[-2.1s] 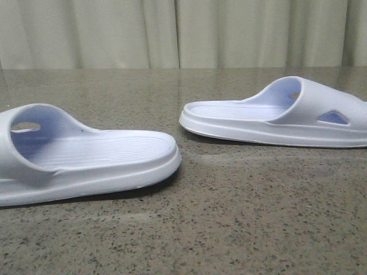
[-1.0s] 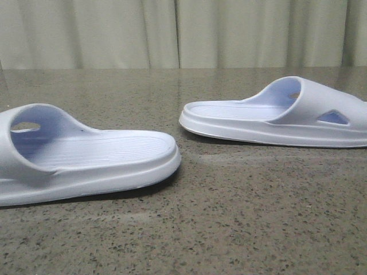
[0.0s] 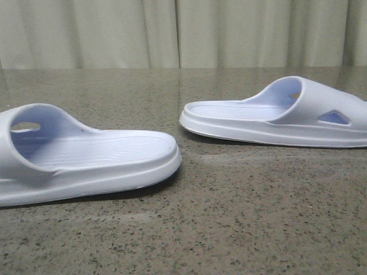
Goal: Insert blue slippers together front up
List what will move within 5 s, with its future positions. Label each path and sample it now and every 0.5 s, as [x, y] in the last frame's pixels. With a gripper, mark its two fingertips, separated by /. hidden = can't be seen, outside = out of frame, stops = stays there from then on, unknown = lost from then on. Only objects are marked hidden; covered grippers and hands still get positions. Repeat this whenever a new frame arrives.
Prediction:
pale blue slipper: [77, 158] [77, 158] [77, 158] [77, 158] [77, 158] [77, 158] [77, 158] [77, 158] [77, 158] [79, 158] [83, 144]

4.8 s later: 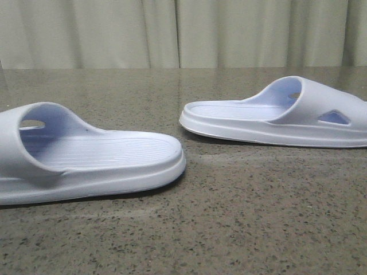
pale blue slipper: [80, 158] [86, 123] [92, 89] [95, 75] stops
pale blue slipper: [282, 116] [282, 116] [282, 116] [282, 116] [282, 116] [282, 116] [282, 116] [282, 116] [282, 116] [279, 115] [278, 109]
right gripper: outside outside outside outside outside outside outside [366, 32]/[358, 97] [365, 31]/[360, 99] [363, 36]/[365, 106] outside

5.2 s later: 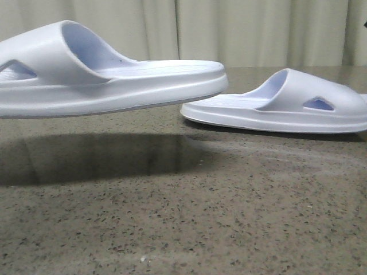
pale blue slipper: [95, 76] [95, 76] [100, 70] [111, 55] [117, 43] [113, 52] [106, 74] [95, 89] [90, 77] [92, 39] [106, 28]
pale blue slipper: [279, 105] [226, 20] [196, 7] [180, 9] [169, 6] [185, 12] [201, 28] [188, 50] [178, 49] [171, 22] [166, 15]
right gripper: outside outside outside outside outside outside outside outside [262, 37]/[286, 52] [256, 25]/[276, 45] [248, 14]/[270, 33]

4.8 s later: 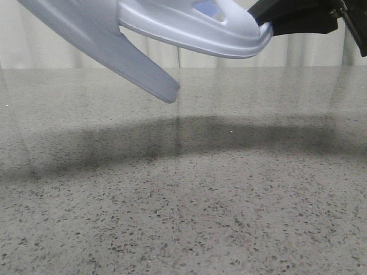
pale blue slipper: [95, 33] [123, 20] [132, 31] [129, 59] [125, 87] [128, 105] [135, 115] [139, 124] [138, 129] [138, 135] [138, 136]
pale blue slipper: [166, 15] hidden hidden hidden [227, 74] [228, 80] [231, 89] [232, 95] [232, 99] [231, 102] [231, 103]
left gripper: outside outside outside outside [34, 64]/[14, 89] [40, 74]/[19, 98] [48, 90]/[27, 113] [51, 95]/[29, 119] [45, 81]/[21, 110] [39, 68]/[14, 101] outside

